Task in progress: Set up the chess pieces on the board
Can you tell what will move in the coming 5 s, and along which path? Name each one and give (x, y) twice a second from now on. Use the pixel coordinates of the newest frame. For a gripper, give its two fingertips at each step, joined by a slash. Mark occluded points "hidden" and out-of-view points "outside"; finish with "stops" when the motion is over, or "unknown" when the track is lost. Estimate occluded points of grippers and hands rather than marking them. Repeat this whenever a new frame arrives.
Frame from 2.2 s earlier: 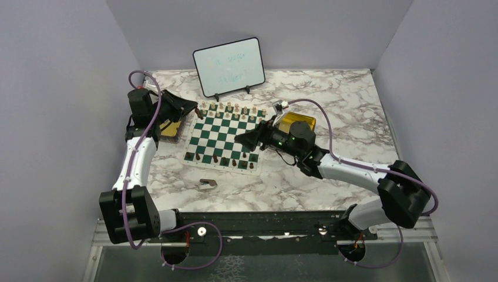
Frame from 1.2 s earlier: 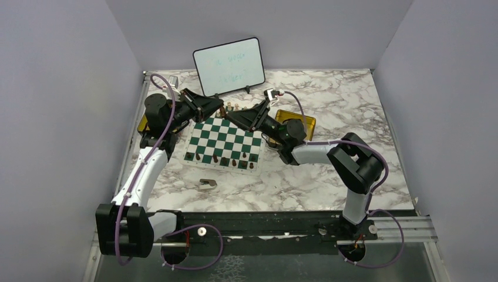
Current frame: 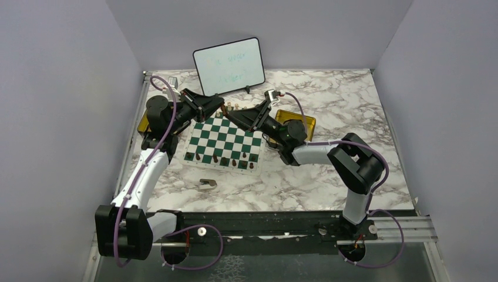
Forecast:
dark brown chess piece: (225, 110) (225, 110) (225, 111) (224, 111) (224, 111) (215, 111) (202, 121) (195, 130) (190, 132) stops
robot's left gripper: (223, 100)/(223, 98) (223, 99)/(223, 98) (223, 100)/(223, 99) (223, 100)/(223, 99) (223, 102)/(223, 100) (216, 99)/(217, 98) (197, 111)/(199, 110) (186, 118)/(188, 118) (181, 120)/(184, 119) stops
robot's right gripper: (229, 113)/(226, 115) (229, 113)/(226, 115) (229, 115)/(227, 116) (230, 116)/(229, 117) (232, 119)/(232, 120) (243, 131)/(244, 130) (247, 137)/(248, 136) (239, 144)/(240, 143) (237, 151)/(238, 150) (237, 153)/(238, 152) (236, 157)/(237, 156)

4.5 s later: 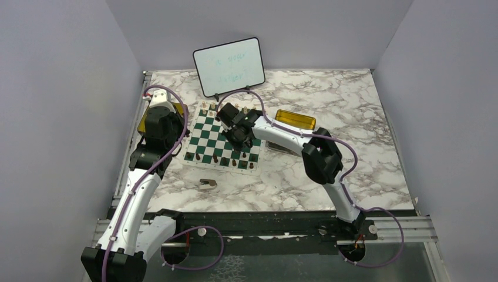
dark brown chess piece: (188, 133) (188, 133) (188, 133) (188, 133) (189, 133) (203, 131) (217, 125) (220, 127) (222, 129) (221, 130) (220, 133)
robot's left gripper: (181, 120)/(184, 119) (181, 120)/(184, 120) (181, 120)/(184, 120) (181, 120)/(184, 120) (182, 120)/(184, 120) (195, 120)/(197, 120) (213, 116)/(215, 115) (220, 118)/(221, 117) stops
robot's right gripper: (237, 153)/(238, 152) (236, 157)/(237, 156) (236, 158)/(238, 157) (235, 158)/(238, 156) (233, 156)/(238, 153) (233, 133)/(240, 129) (226, 145)/(230, 134) (218, 145)/(220, 136) (217, 144)/(217, 137) (218, 138)/(219, 135) (218, 139)/(218, 138)

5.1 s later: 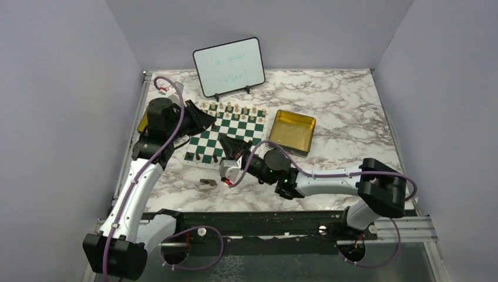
dark brown chess piece: (219, 136) hidden hidden hidden hidden hidden hidden (226, 153) stops
robot's left gripper: (213, 118)/(215, 118) (195, 116)/(198, 116) (187, 120)/(189, 119) (185, 121)/(188, 120) (185, 121)/(187, 120) (185, 121)/(187, 120) (185, 121)/(187, 120) (185, 121)/(187, 120) (185, 121)/(188, 120) (202, 121)/(205, 121) (215, 124)/(216, 123)
robot's right gripper: (219, 138)/(219, 137) (219, 134)/(220, 134) (223, 139)/(223, 138) (223, 142)/(224, 142) (224, 148)/(225, 147) (225, 151)/(225, 150) (225, 153)/(226, 152) (223, 153)/(226, 150) (221, 143)/(226, 140) (217, 139)/(224, 133) (209, 136)/(216, 131)

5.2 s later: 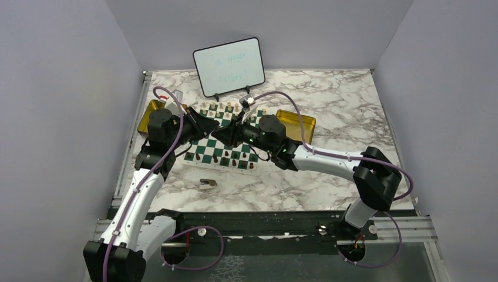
robot's left gripper: (217, 122)/(219, 122) (218, 127)/(227, 125) (229, 134)/(234, 133) (232, 136)/(233, 136) (220, 133)/(221, 133) (194, 132)/(195, 131) (197, 148)/(199, 148) (200, 149)/(201, 149) (202, 150)/(203, 150) (203, 151)/(204, 150) (204, 154)/(205, 153)
robot's right gripper: (212, 134)/(215, 132) (225, 145)/(226, 143) (229, 146)/(230, 143) (230, 148)/(231, 145) (231, 157)/(237, 143) (246, 165)/(257, 141) (257, 166)/(269, 141) (259, 166)/(271, 142) (260, 167)/(271, 143) (261, 167)/(272, 143) (263, 166)/(275, 141)

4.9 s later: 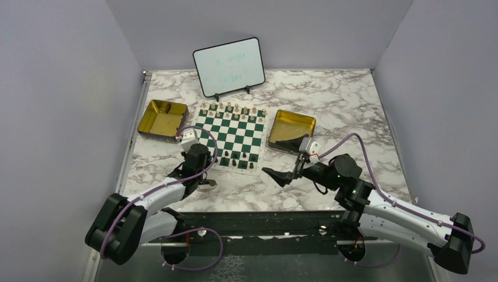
dark brown chess piece: (167, 108) (167, 108) (167, 108) (167, 108) (167, 108) (167, 108) hidden hidden hidden hidden (174, 121)
robot's left gripper: (203, 154)/(205, 153) (204, 153)/(206, 153) (203, 153)/(205, 152) (202, 153)/(207, 151) (201, 150)/(208, 146) (197, 130)/(206, 127) (171, 120)/(175, 117) (163, 111)/(166, 109) (162, 111)/(167, 109) (164, 107)/(168, 106) (166, 108)/(168, 107)

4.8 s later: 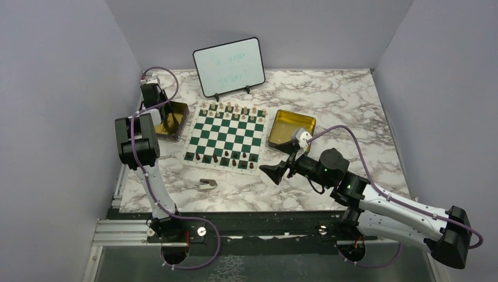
dark brown chess piece: (174, 121) (172, 120) (171, 120) hidden hidden hidden hidden hidden hidden (259, 157) (258, 150)
robot's left gripper: (165, 108)/(169, 106) (167, 108)/(168, 108) (168, 106)/(168, 106) (191, 103)/(192, 103) (226, 117)/(226, 117) (248, 144)/(248, 144) (253, 154)/(254, 154) (255, 158)/(256, 158) (256, 160)/(256, 160) (254, 159)/(257, 159) (251, 144)/(256, 145)
robot's right gripper: (260, 166)/(274, 146) (260, 164)/(275, 145) (263, 157)/(280, 140) (267, 149)/(285, 133) (260, 157)/(272, 137) (257, 162)/(261, 145) (256, 164)/(257, 150) (254, 162)/(255, 149) (253, 162)/(253, 157) (254, 160)/(254, 158) (255, 147)/(256, 145)

